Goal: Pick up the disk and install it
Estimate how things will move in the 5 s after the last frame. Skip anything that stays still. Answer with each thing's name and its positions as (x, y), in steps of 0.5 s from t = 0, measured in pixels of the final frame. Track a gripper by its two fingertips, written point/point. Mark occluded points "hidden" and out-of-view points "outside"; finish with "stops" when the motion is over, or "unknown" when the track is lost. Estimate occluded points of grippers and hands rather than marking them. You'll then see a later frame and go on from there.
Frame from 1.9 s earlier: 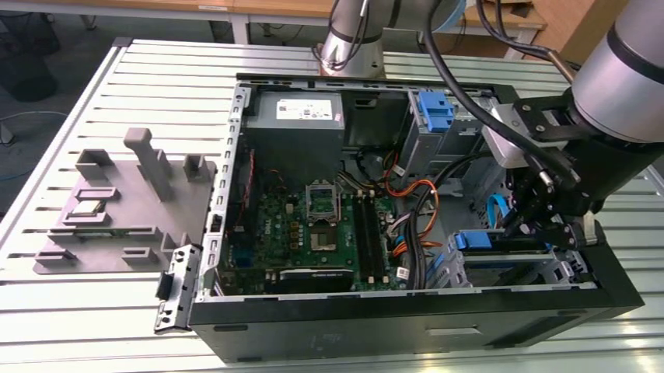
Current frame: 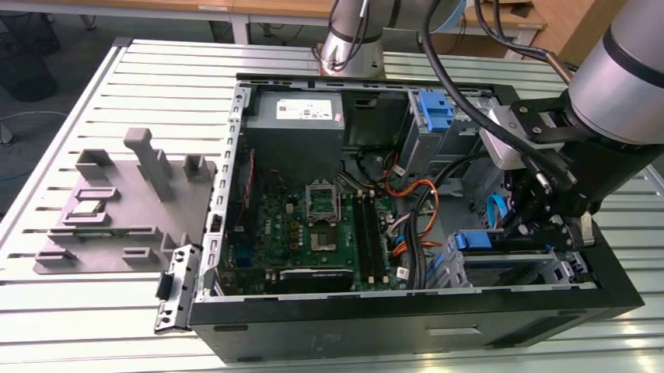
black robot gripper: (500, 228)/(503, 234) (499, 229)/(502, 235) (499, 229)/(502, 236) (498, 230)/(501, 236) (499, 229)/(502, 236) (499, 228)/(503, 235) (500, 227)/(504, 234) (504, 222)/(508, 233) (509, 216)/(514, 232) stops

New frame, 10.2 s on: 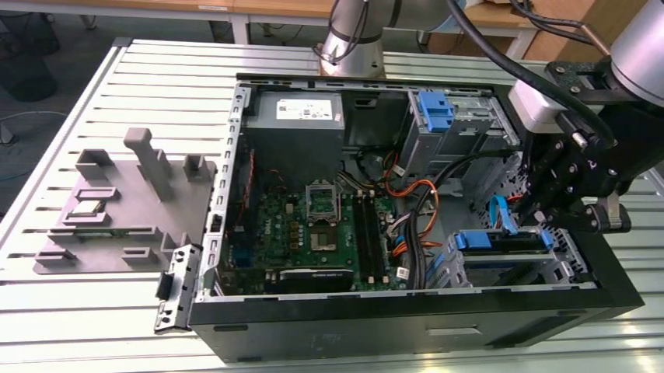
black robot gripper: (517, 208)/(522, 225) (517, 208)/(523, 224) (519, 208)/(525, 223) (521, 207)/(526, 223) (521, 207)/(527, 222) (522, 206)/(527, 222) (522, 206)/(527, 222) (522, 205)/(528, 221) (523, 204)/(529, 220) (525, 201)/(530, 216) (526, 197)/(533, 213)

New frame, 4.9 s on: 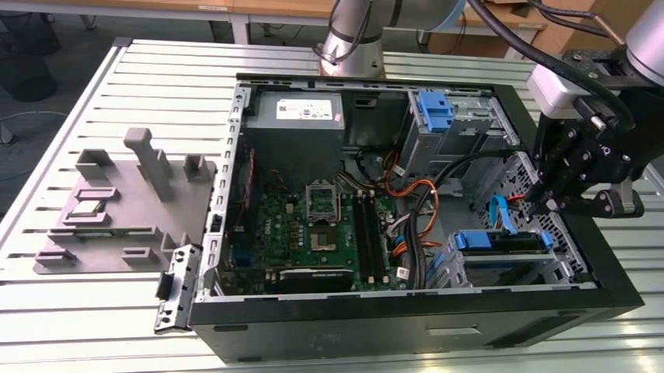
black robot gripper: (526, 198)/(532, 213) (528, 195)/(534, 211) (530, 193)/(536, 209) (532, 192)/(538, 207) stops

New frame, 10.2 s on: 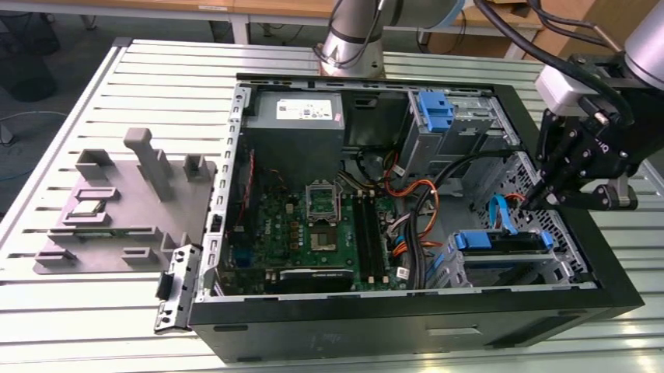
black power connector with orange wires: (525, 204) (525, 207) (527, 212) (525, 217) (523, 221) (522, 225) stops
black robot gripper: (525, 202)/(528, 208) (525, 205)/(529, 211) (527, 210)/(530, 217) (525, 215)/(528, 221) (523, 219)/(526, 225) (521, 223)/(524, 229) stops

